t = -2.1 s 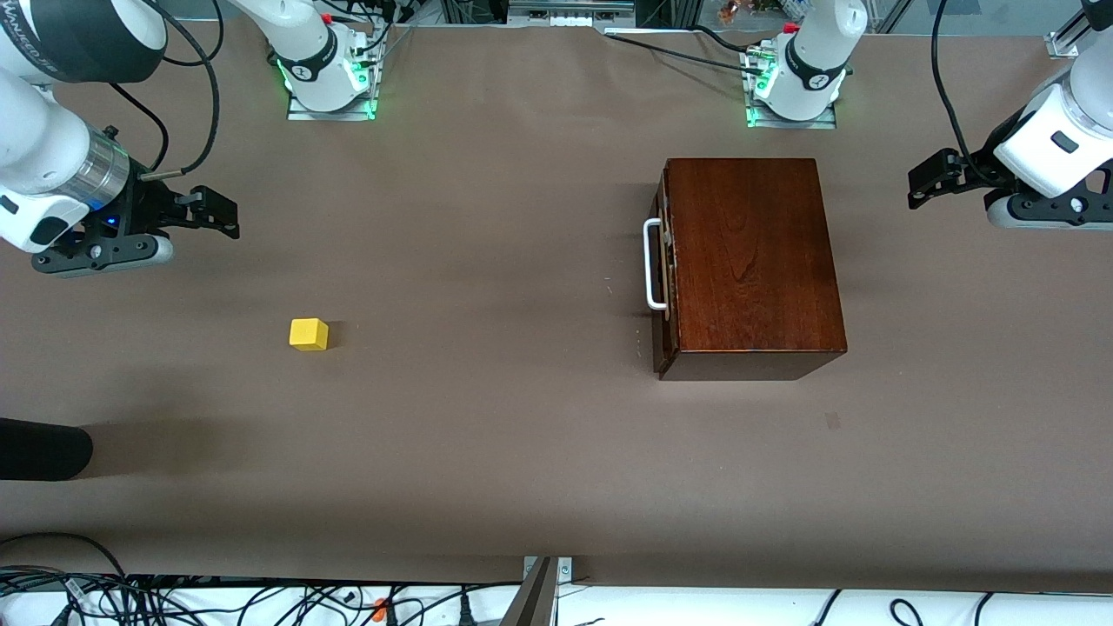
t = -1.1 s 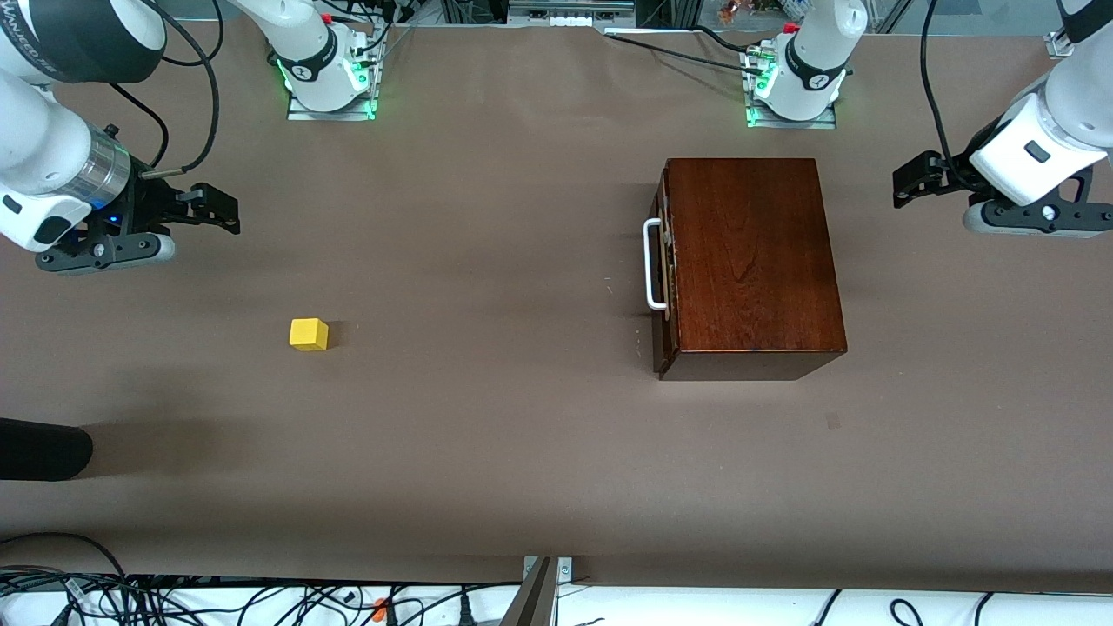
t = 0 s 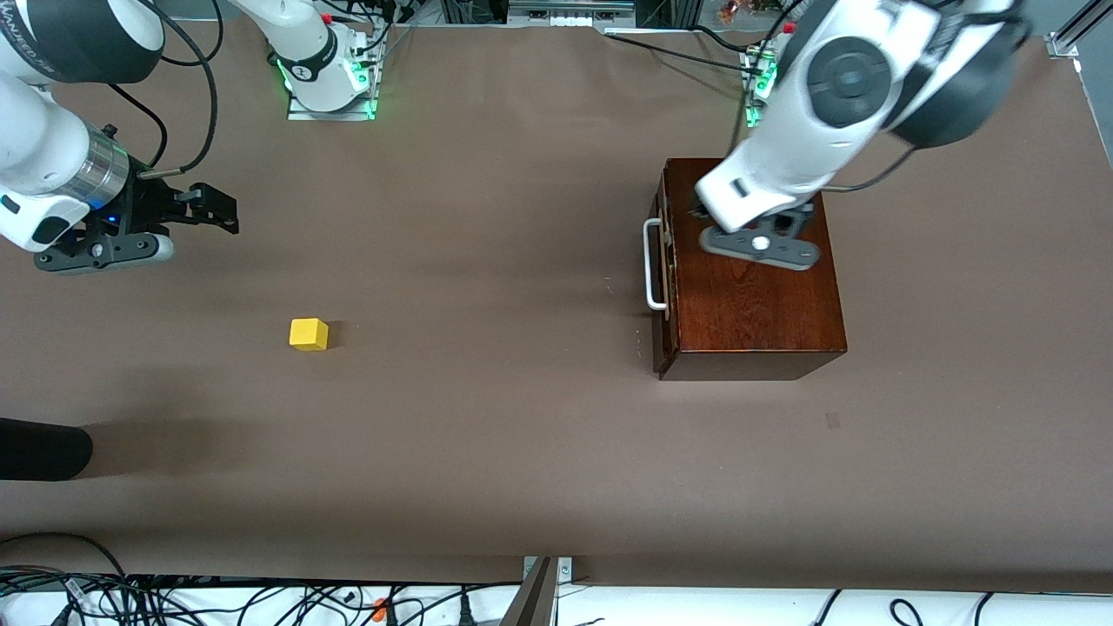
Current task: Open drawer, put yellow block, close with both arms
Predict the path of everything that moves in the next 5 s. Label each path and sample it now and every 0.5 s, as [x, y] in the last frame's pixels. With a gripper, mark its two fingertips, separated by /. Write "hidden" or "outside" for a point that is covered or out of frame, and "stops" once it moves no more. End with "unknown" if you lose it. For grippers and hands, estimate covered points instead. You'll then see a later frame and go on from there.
wooden drawer with white handle: [737, 268] [737, 268] [737, 268] [737, 268] [737, 268] [737, 268] [736, 268] [734, 268] [723, 268] [711, 268] [700, 268]
robot's left gripper: [703, 218]/[764, 231] [628, 241]/[684, 247] [614, 254]/[666, 257] [617, 264]/[667, 267] [610, 268]/[659, 271] [610, 269]/[658, 272] [603, 268]/[650, 271] [599, 269]/[646, 272] [588, 271]/[635, 273] [574, 269]/[622, 272] [561, 269]/[609, 272]

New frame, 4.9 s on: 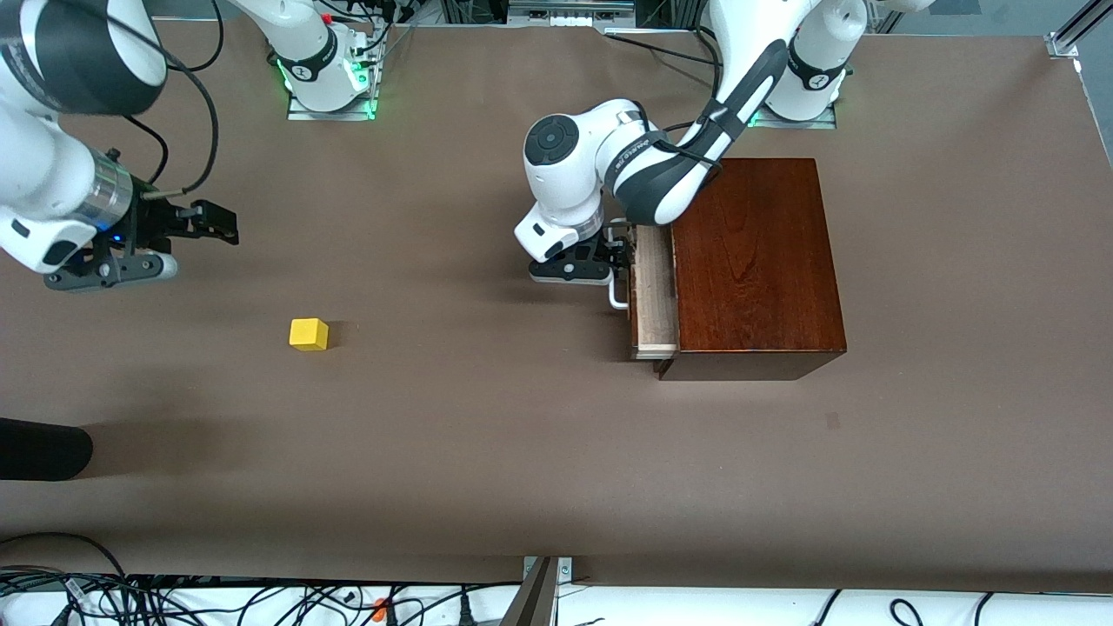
yellow block: [308, 334] [308, 334] [308, 334] [308, 334] [308, 334] [308, 334] [308, 334] [351, 318] [453, 269] [572, 214] [633, 199]
robot's left gripper: [564, 269]/[612, 272] [553, 269]/[601, 272] [566, 248]/[616, 250] [640, 228]/[702, 231] [774, 232]/[842, 235] [890, 233]/[961, 240] [907, 216]/[980, 221] stops
robot's right gripper: [172, 248]/[233, 240] [188, 279]/[246, 272] [231, 317]/[283, 310] [257, 334]/[305, 328] [272, 340]/[318, 335] [277, 341]/[320, 336] [289, 340]/[316, 337] [330, 326]/[358, 317] [434, 287]/[457, 266] [581, 218]/[592, 192] [651, 205]/[656, 180]

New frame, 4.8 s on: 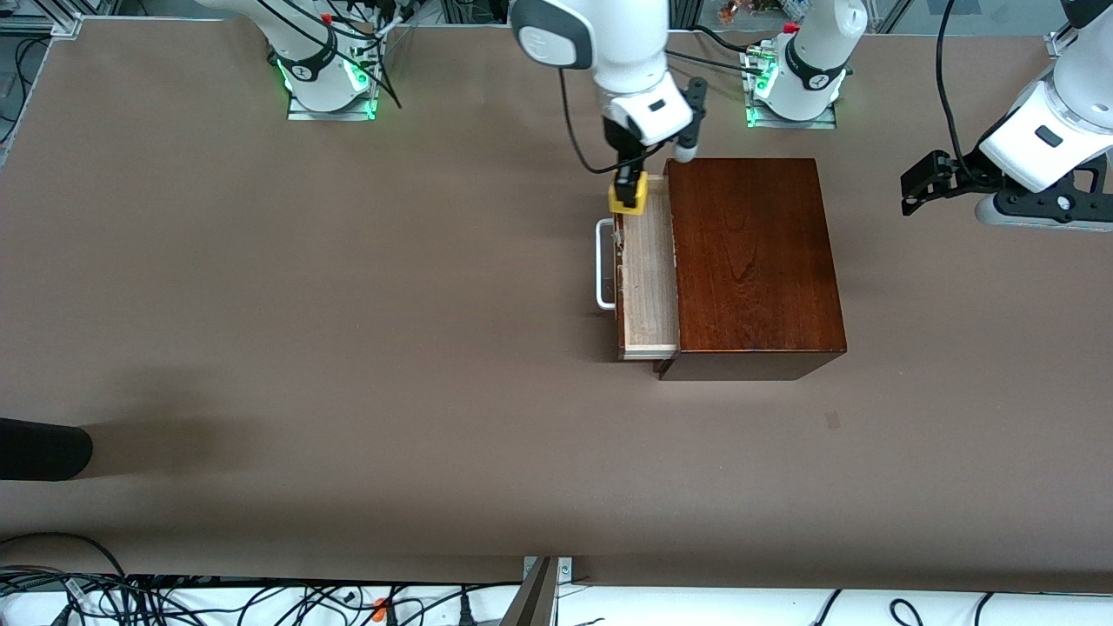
yellow block: [628, 195] [640, 204] [640, 217] [640, 226] [641, 234] [642, 242] stops
robot's left gripper: [907, 209]/[978, 214] [904, 208]/[976, 214] [904, 208]/[976, 214] [902, 208]/[974, 214] [899, 206]/[970, 212] [897, 204]/[967, 210] [896, 201]/[966, 208] [885, 188]/[954, 207] [773, 151]/[817, 198] [645, 156]/[663, 212] [586, 211]/[582, 261]
robot's right gripper: [630, 205]/[636, 180] [654, 212]/[657, 188] [646, 227]/[646, 203] [645, 234]/[645, 210] [647, 244]/[647, 220] [647, 252]/[647, 229] [643, 262]/[643, 227] [609, 258]/[623, 210] [399, 300]/[443, 245] [217, 261]/[276, 219] [166, 223]/[228, 198]

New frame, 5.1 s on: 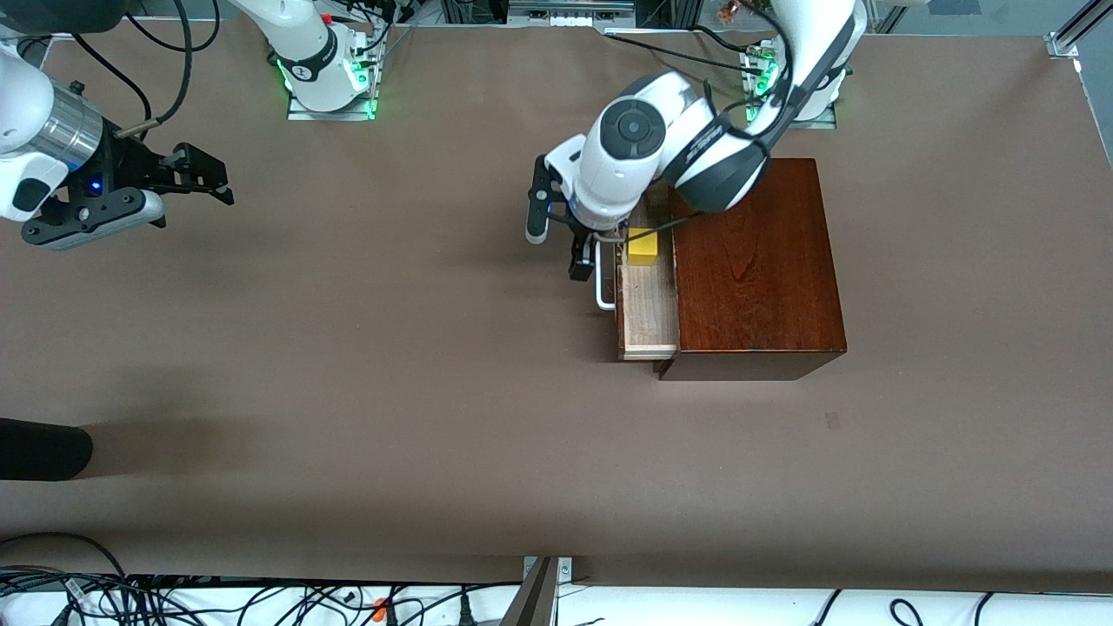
wooden drawer with white handle: [689, 268] [689, 268] [701, 268] [713, 268] [725, 268] [734, 268] stops
robot's left gripper: [580, 222]/[575, 271] [585, 244]/[578, 290] [595, 244]/[587, 289] [618, 247]/[614, 294] [630, 246]/[626, 294] [638, 244]/[635, 292] [642, 245]/[637, 293] [644, 245]/[640, 293] [641, 240]/[641, 290] [673, 199]/[703, 249] [783, 208]/[838, 244]

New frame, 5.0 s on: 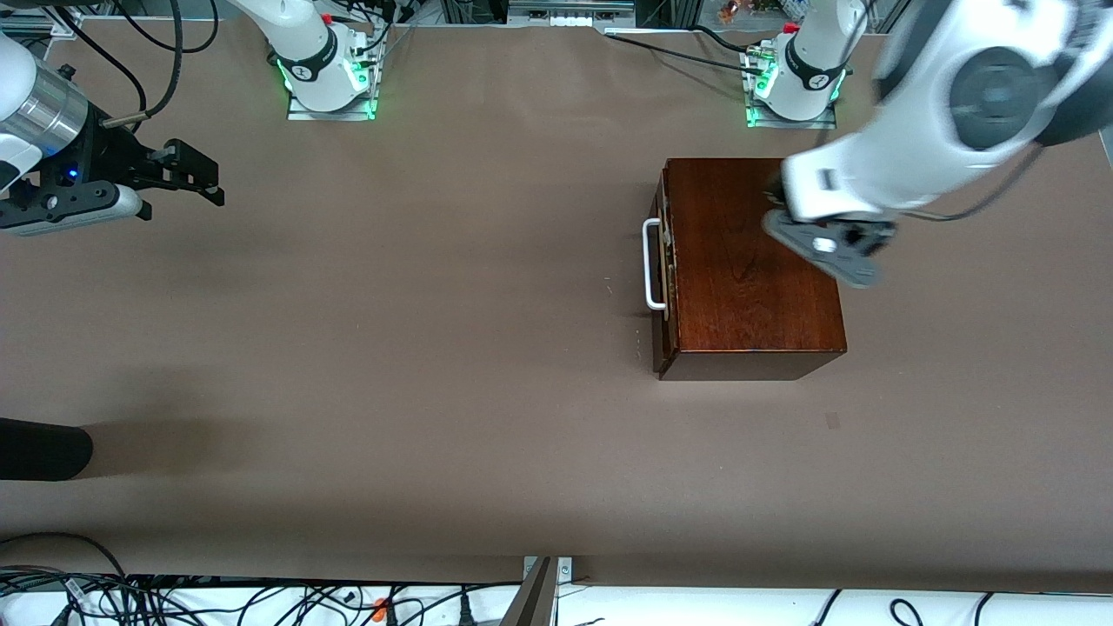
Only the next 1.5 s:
robot's left gripper: [783, 208]/[838, 244] [892, 228]/[965, 233] [932, 236]/[1004, 233] [922, 231]/[993, 228]

